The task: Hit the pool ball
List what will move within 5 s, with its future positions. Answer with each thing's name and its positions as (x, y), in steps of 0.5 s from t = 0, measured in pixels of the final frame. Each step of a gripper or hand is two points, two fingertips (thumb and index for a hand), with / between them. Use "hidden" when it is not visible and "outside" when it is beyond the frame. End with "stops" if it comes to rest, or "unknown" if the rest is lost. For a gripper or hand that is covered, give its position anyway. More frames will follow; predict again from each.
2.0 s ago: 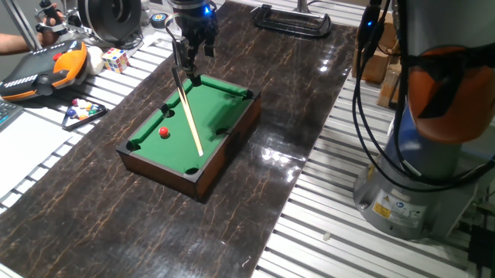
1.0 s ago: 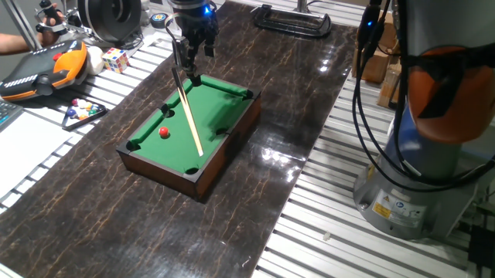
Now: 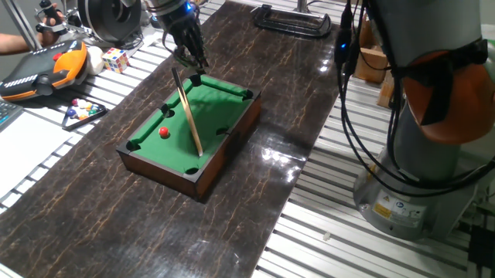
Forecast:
human hand: (53, 21)/(60, 14) (53, 21)/(60, 14) (51, 21)/(60, 12) (50, 21)/(60, 12) (41, 8)/(55, 2) outside outside outside outside outside (28, 8)/(40, 8)
gripper: (202, 74)/(205, 66) (204, 70)/(204, 70) (204, 70)/(204, 70) (204, 69)/(204, 69) (204, 70)/(204, 70) (204, 70)/(204, 70) (204, 70)/(204, 70) (203, 70)/(203, 70) (193, 77)/(199, 74) (180, 87)/(200, 78) (175, 97)/(195, 90)

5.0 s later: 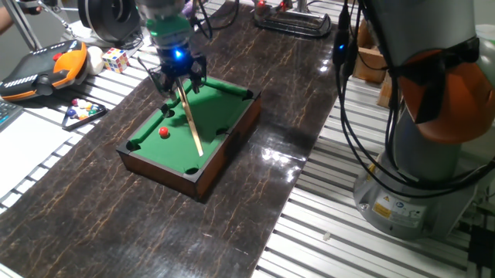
wooden pool cue: (186, 110) (186, 110) (186, 110) (187, 110) (187, 110) (189, 110) (188, 107) (187, 101) (187, 95) (188, 88) (189, 83)
gripper: (175, 98)/(195, 91) (175, 104)/(194, 98) (177, 108)/(193, 103) (179, 109)/(194, 105) (182, 110)/(193, 106) (184, 109)/(190, 108) (184, 106)/(189, 105) (183, 100)/(188, 99) (183, 91)/(188, 90) (184, 86)/(189, 85) (186, 80)/(192, 80)

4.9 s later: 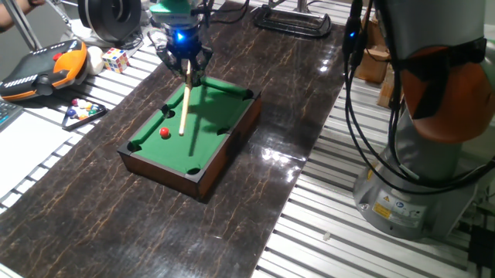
wooden pool cue: (188, 83) (191, 81) (194, 78) (199, 75) (208, 72) stops
gripper: (186, 80)/(192, 81) (190, 77)/(195, 78) (193, 75)/(199, 76) (199, 73)/(204, 75) (209, 70)/(214, 72) (211, 69)/(215, 71) (210, 69)/(214, 71) (209, 69)/(213, 71) stops

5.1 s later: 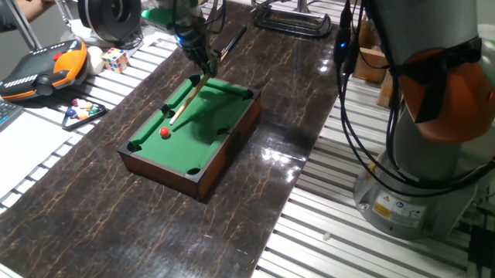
wooden pool cue: (208, 75) (208, 77) (196, 83) (191, 87) (191, 89) (190, 91) (189, 97) (187, 102) (193, 112) stops
red pool ball: (165, 133) (165, 133) (156, 140) (152, 143) stops
gripper: (207, 73)/(211, 74) (207, 74)/(211, 76) (200, 81)/(204, 84) (189, 82)/(192, 84) (189, 83)/(193, 85) (189, 89)/(193, 91) (188, 93)/(193, 95) (188, 97)/(192, 98) (188, 99)/(192, 100) (187, 94)/(187, 94) (184, 88)/(184, 88)

